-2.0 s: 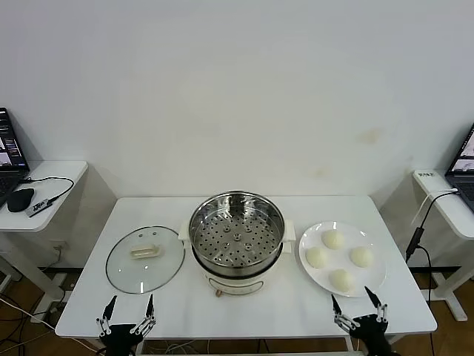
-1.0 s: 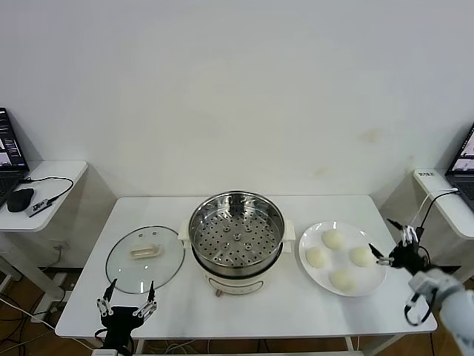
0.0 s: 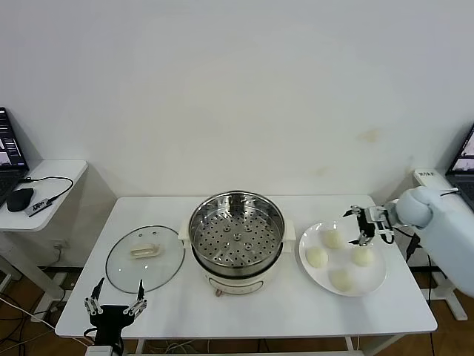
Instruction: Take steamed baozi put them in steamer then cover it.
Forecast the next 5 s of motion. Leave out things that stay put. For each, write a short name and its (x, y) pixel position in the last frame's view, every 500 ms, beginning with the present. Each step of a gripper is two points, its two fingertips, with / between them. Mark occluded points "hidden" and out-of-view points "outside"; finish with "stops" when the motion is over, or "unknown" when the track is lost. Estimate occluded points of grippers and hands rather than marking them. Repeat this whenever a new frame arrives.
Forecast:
white baozi: (333, 239) (333, 239) (333, 239) (333, 238) (339, 228) (332, 191) (275, 177) (235, 204) (232, 213) stops
robot's left gripper: (105, 276)/(142, 277) (100, 275)/(138, 276) (99, 273)/(136, 275) (98, 272)/(136, 274) (101, 269)/(139, 271) (105, 267)/(143, 270) (100, 264)/(138, 267) stops
robot's right gripper: (340, 222)/(346, 246) (335, 229)/(342, 251) (334, 231)/(339, 249) (337, 232)/(340, 244) (340, 212)/(344, 225) (314, 172)/(319, 187) (253, 178)/(261, 192) (229, 203)/(240, 214) (226, 208)/(240, 216) (227, 203)/(250, 216) (245, 181)/(264, 203)

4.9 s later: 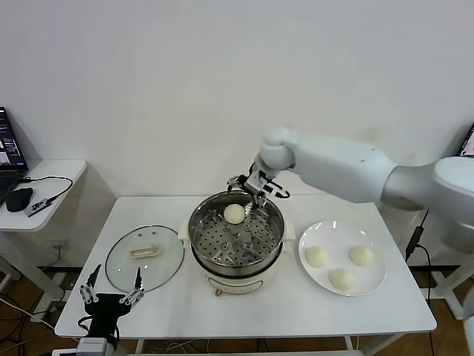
white baozi: (316, 257) (316, 257) (316, 257) (316, 257) (316, 257) (315, 254) (318, 248) (320, 212) (270, 194) (247, 209) (225, 223)
robot's right gripper: (238, 186)/(258, 205) (293, 188)/(306, 214) (326, 219)/(334, 246) (322, 238)/(329, 263) (314, 244)/(321, 269) (313, 246)/(317, 266) (320, 235)/(324, 253) (308, 195)/(312, 215) (254, 191)/(257, 211) (222, 213)/(224, 233) (211, 223)/(212, 243)

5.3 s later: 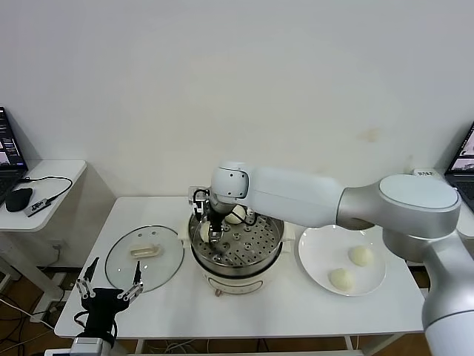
white baozi: (341, 279) (341, 279) (341, 279) (341, 279) (341, 279) (341, 279) (341, 279) (345, 274) (328, 240) (306, 200) (261, 215)
robot's left gripper: (100, 256)/(140, 260) (103, 254)/(143, 258) (108, 256)/(147, 261) (109, 261)/(147, 266) (107, 266)/(146, 270) (106, 264)/(144, 269) (106, 263)/(144, 268) (105, 262)/(144, 266) (107, 260)/(146, 265) (103, 261)/(142, 265) (99, 260)/(139, 264)
robot's right gripper: (211, 221)/(211, 246) (235, 201)/(240, 228) (301, 205)/(310, 232) (340, 242)/(348, 270) (348, 262)/(356, 290) (343, 267)/(350, 292) (340, 272)/(345, 291) (346, 266)/(351, 284) (344, 224)/(348, 242) (292, 192)/(297, 211) (243, 213)/(255, 230)

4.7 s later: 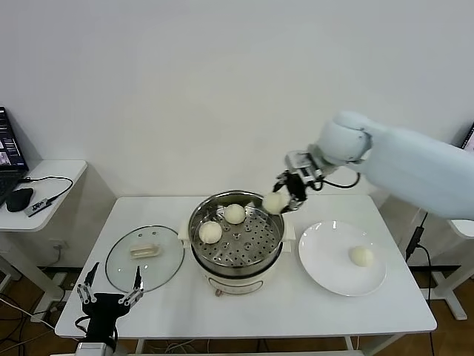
white baozi: (275, 202) (249, 227) (234, 242) (234, 248) (233, 253) stops
robot's right gripper: (263, 199)/(271, 218) (232, 227)/(247, 242) (226, 243)/(244, 253) (223, 247)/(247, 258) (227, 217)/(252, 233) (274, 190)/(290, 215) (335, 211)/(344, 238) (362, 234)/(370, 259) (360, 240)/(366, 265) (360, 246)/(365, 265) (362, 243)/(366, 259)

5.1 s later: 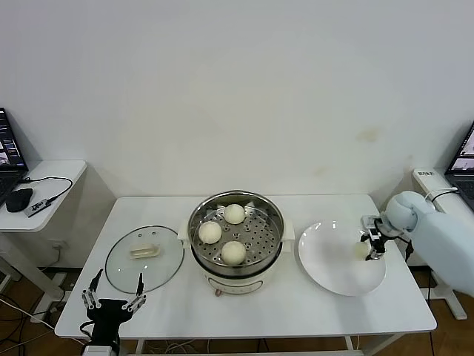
white baozi: (363, 250) (341, 217) (303, 199) (268, 206) (255, 221) (253, 228) stops
robot's left gripper: (105, 267)/(143, 272) (108, 264)/(146, 268) (107, 261)/(145, 265) (103, 261)/(142, 264) (103, 260)/(141, 263) (103, 260)/(142, 263) (104, 260)/(142, 263) (106, 260)/(143, 263) (111, 261)/(147, 265) (114, 256)/(146, 266) (133, 248)/(146, 266)
robot's right gripper: (362, 240)/(366, 257) (342, 206)/(346, 224) (297, 185)/(300, 204) (265, 202)/(266, 221) (256, 218)/(257, 236) (257, 220)/(257, 239) (261, 208)/(260, 234) (269, 194)/(260, 220) (298, 182)/(276, 203) (367, 216)/(337, 222) (415, 259)/(381, 259)

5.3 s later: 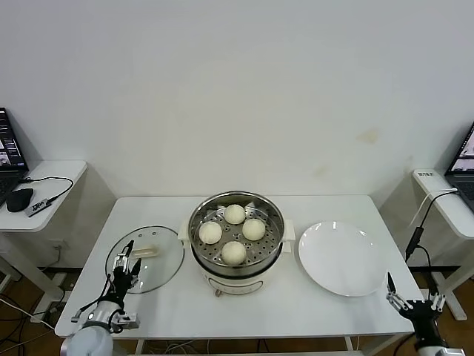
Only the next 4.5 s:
glass lid with cream handle: (145, 259) (145, 259) (145, 259) (144, 259) (136, 254) (120, 240) (127, 224) (174, 219) (218, 216) (235, 226)
robot's left gripper: (135, 240)/(143, 258) (139, 232)/(144, 250) (138, 222)/(143, 240) (141, 227)/(144, 238) (137, 233)/(137, 235) (117, 217)/(118, 219) (121, 193)/(122, 195) (169, 188)/(169, 190) (212, 185)/(212, 187) (232, 193)/(232, 196)
robot's right gripper: (424, 273)/(390, 271) (434, 284)/(399, 281) (433, 291)/(398, 287) (433, 294)/(399, 290) (428, 290)/(393, 287) (418, 283)/(385, 282) (405, 281)/(372, 282) (384, 282)/(353, 284) (375, 284)/(345, 288) (372, 286)/(342, 290)

